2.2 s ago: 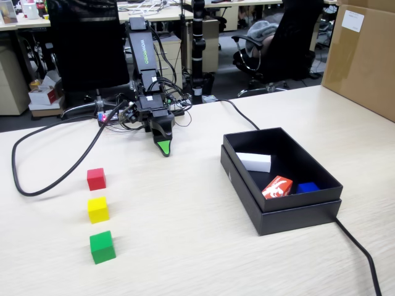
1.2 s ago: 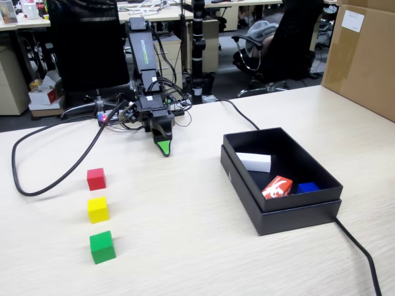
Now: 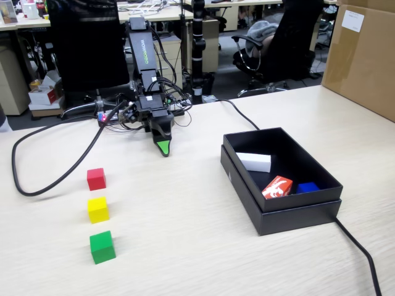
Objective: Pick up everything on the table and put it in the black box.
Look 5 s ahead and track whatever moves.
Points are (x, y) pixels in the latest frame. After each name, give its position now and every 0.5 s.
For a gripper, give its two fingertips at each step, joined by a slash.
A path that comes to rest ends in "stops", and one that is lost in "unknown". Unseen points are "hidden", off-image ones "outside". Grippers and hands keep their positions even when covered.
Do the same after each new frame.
red cube: (96, 179) (96, 179) (96, 179) (96, 179) (96, 179) (96, 179) (96, 178) (97, 176) (143, 129) (199, 100) (233, 107)
black robot gripper: (167, 154)/(165, 155) (158, 146)/(158, 152) (128, 122)/(135, 122) (90, 137)/(103, 131) (84, 167)/(97, 154) (87, 184)/(98, 168) (92, 190)/(99, 174) (94, 188)/(98, 175) (144, 139)/(143, 128) (206, 105)/(195, 97) (237, 102)/(222, 96)

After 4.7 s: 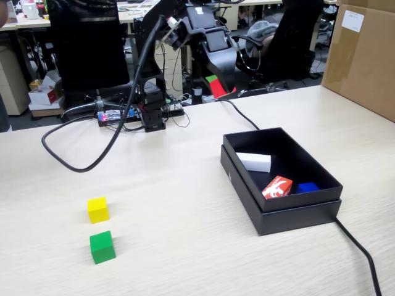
red cube: (222, 88) (239, 120) (257, 153) (270, 179) stops
yellow cube: (98, 210) (98, 210) (98, 210) (98, 210) (98, 210) (98, 210) (98, 210) (98, 210) (98, 208) (117, 181) (184, 122)
black robot gripper: (230, 92)/(217, 85) (241, 108)/(226, 103) (253, 124)/(236, 120) (249, 141)/(233, 137) (187, 160)/(181, 154) (124, 179)/(129, 171) (94, 199)/(104, 188) (89, 214)/(99, 200) (92, 218)/(99, 203) (115, 192)/(117, 179) (188, 129)/(181, 120)

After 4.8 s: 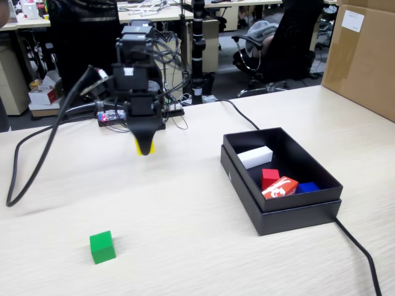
yellow cube: (145, 144) (242, 88) (250, 131) (249, 152) (251, 167) stops
green cube: (102, 247) (102, 247) (102, 247) (102, 247) (102, 247) (102, 247) (102, 247) (102, 247) (102, 247) (102, 243) (102, 238)
black robot gripper: (146, 154)/(145, 143) (251, 92)/(236, 86) (260, 135)/(246, 127) (256, 156)/(244, 147) (241, 138)/(227, 138) (139, 184)/(144, 180) (112, 212)/(120, 204) (109, 230)/(114, 219) (105, 248)/(109, 234) (103, 247)/(106, 232) (96, 244)/(102, 227)

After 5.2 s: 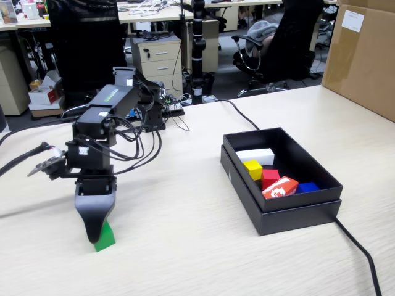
green cube: (102, 236) (102, 223) (132, 180) (169, 166) (209, 161) (249, 155) (266, 159) (278, 165) (283, 167) stops
black robot gripper: (93, 242)/(101, 224) (96, 238)/(101, 223) (128, 194)/(131, 180) (169, 178)/(167, 166) (212, 170)/(204, 159) (255, 161)/(241, 153) (230, 156)/(217, 151) (186, 151)/(178, 151) (168, 150)/(163, 152) (167, 153)/(164, 154) (166, 154)/(165, 155)

